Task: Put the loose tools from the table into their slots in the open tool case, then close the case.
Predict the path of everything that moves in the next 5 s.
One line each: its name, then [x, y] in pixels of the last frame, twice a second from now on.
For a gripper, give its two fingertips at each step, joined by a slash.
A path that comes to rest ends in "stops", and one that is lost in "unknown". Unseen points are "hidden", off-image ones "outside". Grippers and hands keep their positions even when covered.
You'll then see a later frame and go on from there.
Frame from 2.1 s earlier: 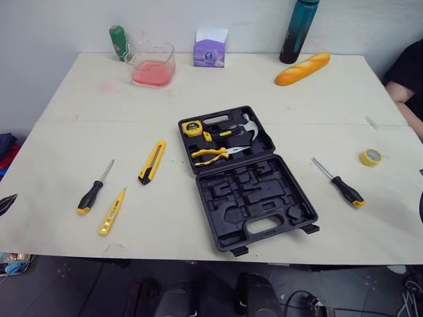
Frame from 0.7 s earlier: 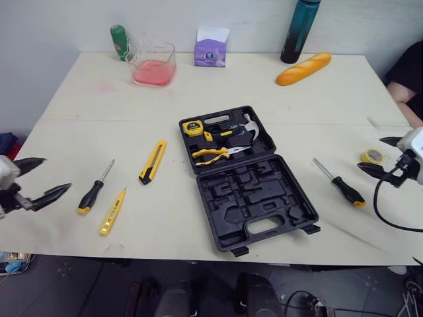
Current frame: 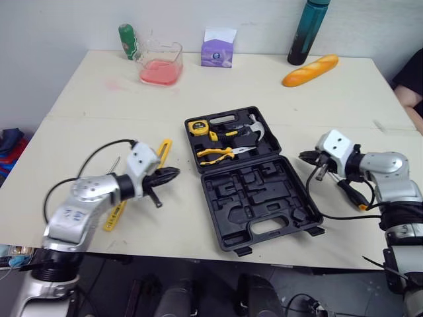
black plastic tool case: [248, 180] [248, 180] [248, 180] [245, 185] [242, 192] [239, 198] [238, 200] [237, 199] [235, 199] [231, 198] [231, 197]
left gripper: [179, 170]/[180, 172] [200, 178]/[200, 180] [203, 174]/[204, 177] [201, 174]/[201, 177] [197, 175]/[197, 178] [194, 176]/[194, 178] [159, 170]/[163, 178] [81, 171]/[87, 181] [20, 189]/[21, 191] [7, 197]/[9, 199] [36, 193]/[58, 204]
right gripper: [299, 154]/[299, 157] [288, 153]/[287, 156] [281, 154]/[281, 156] [281, 162]/[280, 164] [281, 172]/[280, 174] [281, 182]/[281, 184] [319, 171]/[313, 181] [388, 163]/[380, 177] [411, 178]/[411, 180] [404, 176]/[403, 178] [355, 149]/[342, 172]

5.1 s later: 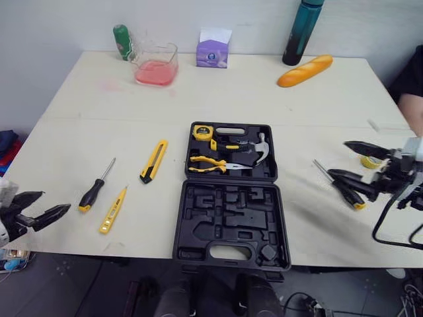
black plastic tool case: [231, 197] [233, 198] [235, 199] stops
black and yellow screwdriver: [95, 188] [98, 186] [101, 185] [103, 183] [118, 168] [167, 157] [220, 178] [217, 188] [221, 190] stops
black and yellow screwdriver: [343, 188] hidden hidden hidden hidden hidden [352, 194] stops
yellow voltage tester pen: [114, 211] [116, 209] [118, 208] [121, 206] stops
left gripper: [44, 192]/[71, 205] [62, 193]/[88, 203] [80, 193]/[105, 202] [88, 191]/[107, 198] [105, 176]/[116, 183] [149, 160]/[156, 173] [197, 174]/[198, 188] [200, 181]/[199, 192] [206, 183]/[204, 193] [208, 182]/[207, 192] [215, 177]/[212, 195]
right gripper: [343, 143]/[327, 171] [312, 149]/[301, 184] [282, 155]/[275, 196] [271, 159]/[266, 201] [279, 162]/[273, 203] [302, 166]/[291, 203] [318, 175]/[307, 210] [321, 184]/[309, 219] [317, 184]/[305, 219] [313, 182]/[301, 217] [311, 178]/[298, 213]

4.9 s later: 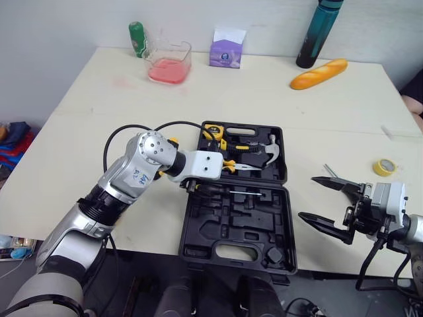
black plastic tool case: [239, 200] [239, 200] [239, 200] [239, 200] [239, 201] [238, 202] [238, 202] [236, 202] [231, 201] stops
black and yellow screwdriver: [221, 191] [221, 191] [221, 191] [221, 191] [221, 192] [221, 193] [220, 193] [218, 194] [213, 194] stops
black and yellow screwdriver: [352, 193] [352, 193] [352, 193] [352, 193] [351, 194] [349, 195] [349, 195] [348, 193] [342, 190] [340, 189] [343, 191]
yellow voltage tester pen: [121, 206] [121, 206] hidden hidden hidden hidden hidden [119, 210] [114, 214] stops
left gripper: [213, 180]/[210, 197] [223, 165]/[219, 190] [233, 184]/[232, 187] [230, 188]/[229, 191] [230, 189]/[229, 192] [224, 185]/[224, 189] [199, 171]/[201, 186] [88, 167]/[109, 188] [37, 180]/[67, 194] [83, 177]/[107, 198] [168, 165]/[177, 198]
right gripper: [311, 178]/[298, 214] [311, 177]/[297, 211] [315, 180]/[301, 214] [317, 183]/[303, 218] [317, 185]/[303, 220] [323, 184]/[307, 216] [351, 182]/[329, 210] outside outside outside [386, 194]/[362, 210]

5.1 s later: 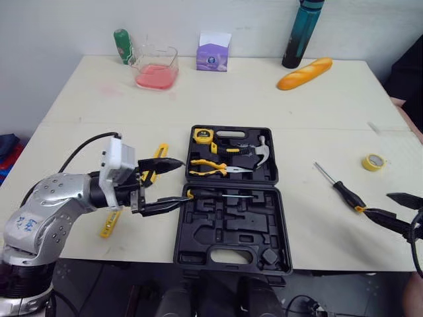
black and yellow screwdriver: [344, 191] [345, 191] [345, 191] [339, 188] [305, 175] [271, 185] [251, 206] [246, 206] stops
left gripper: [185, 163]/[192, 198] [211, 173]/[212, 214] [221, 178]/[221, 220] [224, 177]/[223, 221] [216, 171]/[217, 214] [199, 175]/[201, 215] [182, 186]/[186, 222] [175, 189]/[179, 224] [172, 189]/[178, 223] stops
right gripper: [386, 194]/[362, 210] [367, 193]/[346, 208] [356, 194]/[340, 206] [348, 191]/[336, 200] [317, 177]/[309, 189] [283, 182]/[280, 196] [262, 201]/[263, 214] [257, 201]/[257, 213] [252, 199]/[252, 211] [248, 198]/[247, 205] [243, 197]/[243, 200]

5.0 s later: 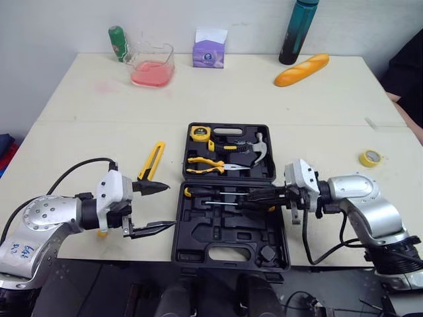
black plastic tool case: [229, 199] [229, 199] [227, 199] [226, 199] [227, 200] [227, 200] [222, 199] [218, 199] [222, 199] stops
black and yellow screwdriver: [211, 193] [211, 193] [209, 193] [209, 193] [210, 193] [209, 193] [203, 194] [200, 194] [204, 193] stops
black and yellow screwdriver: [246, 205] [244, 205] [242, 205] [241, 206] [242, 206] [242, 205] [237, 205] [233, 204] [237, 204] stops
yellow voltage tester pen: [111, 215] [110, 215] [109, 216] [108, 216] [108, 216] [108, 216] [102, 220] [97, 223] [102, 219] stops
left gripper: [170, 187]/[176, 222] [172, 186]/[178, 221] [171, 188]/[178, 223] [170, 190]/[177, 224] [156, 185]/[165, 217] [82, 171]/[99, 191] [17, 202]/[18, 204] [16, 202]/[23, 206] [36, 188]/[66, 202] [84, 194]/[115, 205] [91, 221]/[122, 224]
right gripper: [243, 197]/[243, 200] [236, 200]/[236, 203] [234, 200]/[234, 203] [233, 201]/[233, 204] [249, 193]/[248, 198] [330, 161]/[324, 174] [399, 171]/[398, 173] [385, 165]/[382, 171] [334, 138]/[320, 164] [290, 152]/[287, 188] [268, 164]/[269, 205]

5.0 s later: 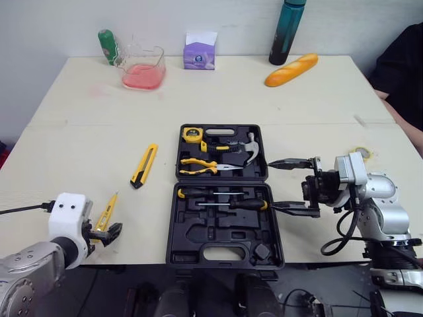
yellow voltage tester pen: [105, 217] [106, 217] [106, 216] [98, 213] [111, 199] [137, 203] [181, 204] [200, 211] [206, 211] [208, 212] [209, 213]
left gripper: [91, 221]/[122, 224] [95, 223]/[121, 226] [100, 224]/[109, 227] [91, 220]/[99, 222] [102, 203]/[109, 207] [128, 206]/[133, 212] [172, 200]/[174, 209] [191, 204]/[192, 213] [197, 205]/[197, 213] [201, 205]/[200, 215] [206, 203]/[202, 217]
right gripper: [268, 164]/[269, 205] [262, 165]/[264, 206] [263, 166]/[264, 206] [267, 170]/[269, 210] [274, 173]/[274, 213] [280, 178]/[280, 216] [290, 184]/[288, 224] [293, 188]/[290, 229] [292, 188]/[288, 229] [291, 188]/[287, 229] [291, 191]/[288, 233]

